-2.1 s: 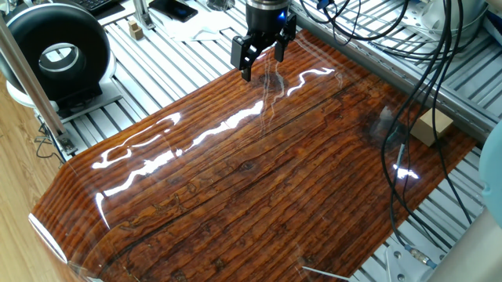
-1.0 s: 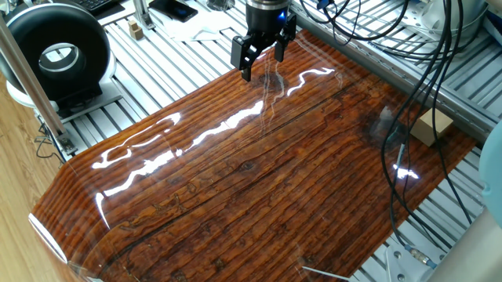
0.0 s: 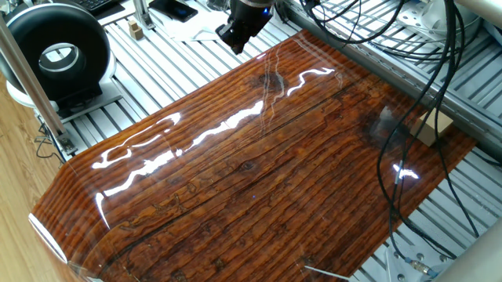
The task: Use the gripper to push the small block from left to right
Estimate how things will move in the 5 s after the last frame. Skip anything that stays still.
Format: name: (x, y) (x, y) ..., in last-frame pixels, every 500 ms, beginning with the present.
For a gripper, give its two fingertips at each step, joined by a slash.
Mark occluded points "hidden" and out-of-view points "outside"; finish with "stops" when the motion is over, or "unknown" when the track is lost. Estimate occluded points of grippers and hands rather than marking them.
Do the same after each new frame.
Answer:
gripper: (236, 51)/(236, 51) (249, 61)/(249, 61) (263, 78)/(263, 78) (266, 87)/(266, 87) (267, 94)/(267, 93) (271, 92)/(272, 92) (278, 86)/(278, 85) (273, 89)/(274, 89) (272, 90)/(273, 89) (311, 96)/(311, 96) (344, 102)/(344, 102)

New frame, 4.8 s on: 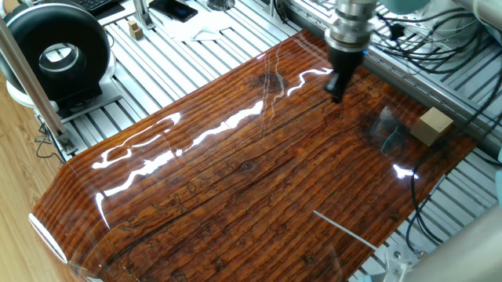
gripper: (335, 101)/(336, 101) (351, 106)/(351, 106) (350, 107)/(351, 107) (378, 108)/(378, 107) (405, 104)/(405, 104) (420, 101)/(420, 101) (423, 98)/(424, 98) (428, 99)/(429, 99) (435, 101)/(435, 101) (438, 101)/(439, 101) (440, 103)/(440, 102)

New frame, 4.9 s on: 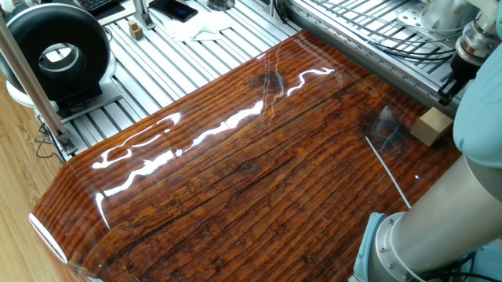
small wooden block: (431, 127) (431, 127) (431, 127) (431, 127) (431, 127) (431, 127) (429, 128) (427, 130) (424, 132) (421, 134) (417, 136)
gripper: (440, 102)/(440, 102) (440, 105)/(440, 105) (440, 110)/(441, 109) (441, 112)/(441, 112) (440, 113)/(440, 113) (437, 114)/(438, 114) (434, 116)/(435, 116) (433, 118)/(433, 118) (431, 121)/(431, 121) (427, 122)/(428, 122) (423, 124)/(423, 123)

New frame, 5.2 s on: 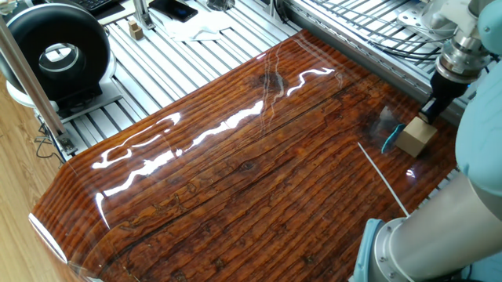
small wooden block: (416, 137) (413, 139) (410, 142) (406, 144) (403, 147) (399, 149) (397, 151) (396, 153) (393, 155) (388, 157) (382, 161)
gripper: (421, 124)/(421, 124) (418, 127)/(418, 127) (416, 129)/(416, 129) (413, 131)/(413, 131) (408, 133)/(409, 133) (403, 134)/(404, 134) (407, 139)/(407, 139) (406, 141)/(406, 141) (401, 142)/(402, 142) (398, 145)/(398, 145) (393, 148)/(393, 148)

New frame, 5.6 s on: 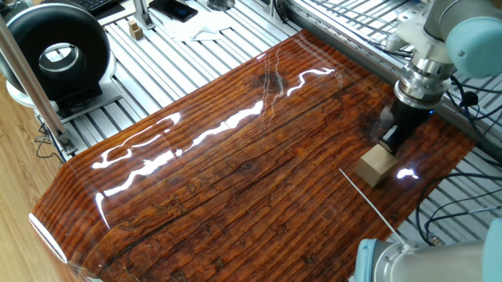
small wooden block: (375, 165) (371, 167) (366, 170) (358, 173) (354, 175) (350, 176) (346, 178) stops
gripper: (386, 153)/(386, 153) (381, 157)/(381, 156) (376, 158)/(376, 158) (370, 161)/(370, 160) (365, 163)/(365, 162) (360, 164)/(361, 164) (356, 166)/(356, 166) (356, 166)/(356, 166) (365, 162)/(366, 162) (363, 158)/(363, 158) (352, 157)/(352, 157)

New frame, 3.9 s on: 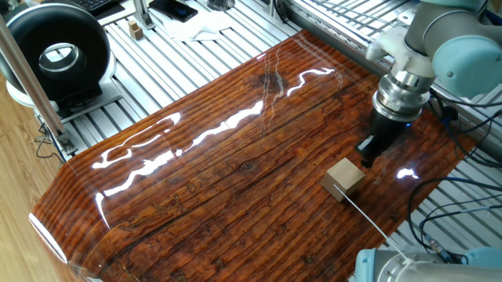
small wooden block: (343, 179) (343, 179) (343, 179) (343, 179) (343, 179) (343, 179) (343, 179) (342, 180) (339, 182) (333, 186) (327, 192)
gripper: (363, 163)/(363, 163) (366, 159)/(366, 158) (355, 157)/(355, 157) (351, 157)/(351, 157) (352, 155)/(352, 155) (358, 153)/(358, 153) (362, 158)/(362, 158) (356, 165)/(357, 164) (350, 170)/(350, 170) (342, 173)/(342, 173) (336, 177)/(336, 177)

